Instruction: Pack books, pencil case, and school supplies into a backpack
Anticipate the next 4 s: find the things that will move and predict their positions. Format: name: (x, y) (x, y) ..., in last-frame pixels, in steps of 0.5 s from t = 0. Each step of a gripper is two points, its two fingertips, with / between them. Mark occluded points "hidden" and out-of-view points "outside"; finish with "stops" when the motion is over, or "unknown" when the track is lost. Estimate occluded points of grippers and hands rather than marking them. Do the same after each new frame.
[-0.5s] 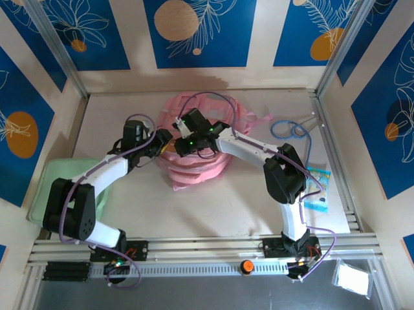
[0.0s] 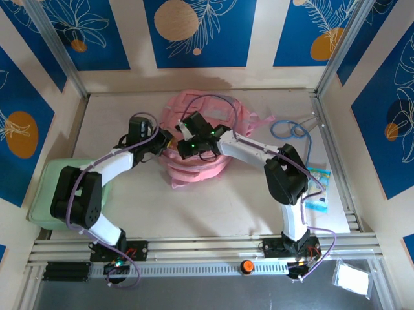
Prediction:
left gripper: (171, 145)/(169, 147) (173, 142)/(171, 144) (174, 140)/(172, 141) (173, 138)/(168, 143) (154, 134)/(146, 140) (139, 153)/(106, 158) (147, 154)/(110, 155) (149, 153)/(113, 151) (149, 151)/(115, 148)
right gripper: (177, 148)/(177, 150) (200, 144)/(200, 146) (224, 140)/(224, 142) (232, 136)/(232, 138) (253, 133)/(259, 140) (272, 149)/(306, 158) (262, 147)/(297, 152) stops

